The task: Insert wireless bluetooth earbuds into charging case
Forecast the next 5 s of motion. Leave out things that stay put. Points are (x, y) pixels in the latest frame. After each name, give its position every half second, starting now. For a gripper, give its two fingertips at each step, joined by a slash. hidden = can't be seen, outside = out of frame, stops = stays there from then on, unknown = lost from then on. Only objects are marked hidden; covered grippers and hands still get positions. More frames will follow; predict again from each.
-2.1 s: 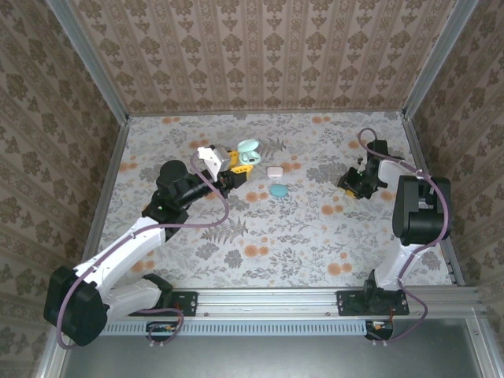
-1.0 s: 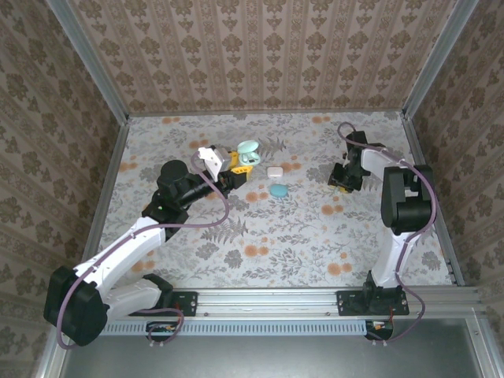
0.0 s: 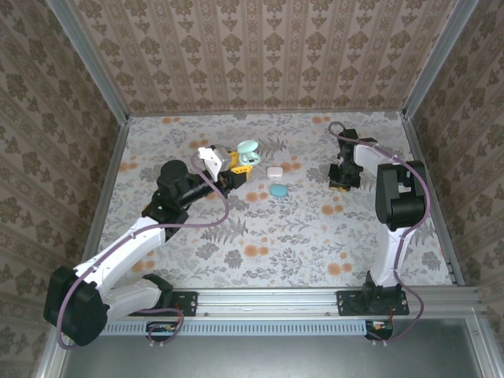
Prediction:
mint green charging case: (249, 153) (249, 153) (251, 154) (254, 154) (257, 155) (257, 155) (257, 155) (257, 155) (257, 155) (259, 157) (260, 159)
mint green earbud: hidden (328, 166) (308, 164) (289, 161) (269, 158) (263, 160) (262, 160) (262, 161) (262, 161) (264, 162) (265, 164)
robot's left gripper: (245, 157)/(250, 165) (245, 157)/(250, 165) (247, 158)/(253, 166) (250, 159)/(255, 166) (253, 159)/(258, 167) (254, 160)/(258, 168) (254, 159)/(258, 167) (254, 160)/(258, 168) (254, 160)/(258, 167) (255, 162)/(259, 170) (257, 165)/(260, 173)
robot's right gripper: (334, 187)/(338, 188) (326, 159)/(330, 161) (303, 155)/(306, 157) (288, 149)/(290, 151) (267, 149)/(270, 151) (262, 150)/(264, 152) (261, 152)/(264, 153) (262, 151)/(266, 153) (262, 151)/(267, 153) (273, 141)/(280, 144) (261, 130)/(270, 135)

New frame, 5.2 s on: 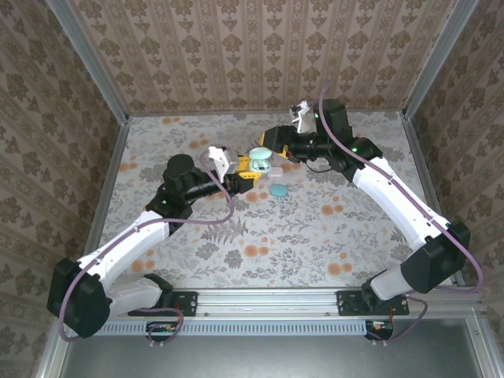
mint green charging case: (261, 160) (260, 159) (259, 158) (264, 167) (271, 178) (273, 197) (275, 214) stops
robot's left gripper: (256, 164)/(260, 172) (256, 160)/(260, 168) (256, 157)/(260, 165) (256, 156)/(260, 164) (252, 163)/(263, 180) (235, 163)/(250, 178) (234, 162)/(250, 177) (226, 159)/(249, 176) (157, 167)/(185, 164) (142, 179)/(170, 174) (151, 183)/(178, 180)
robot's right gripper: (261, 140)/(271, 145) (265, 155)/(274, 161) (260, 152)/(263, 160) (261, 154)/(262, 158) (274, 168)/(276, 171) (273, 208)/(277, 211) (273, 209)/(280, 214) (295, 196)/(309, 202) (350, 177)/(377, 183) (335, 173)/(360, 171) (338, 176)/(366, 176)

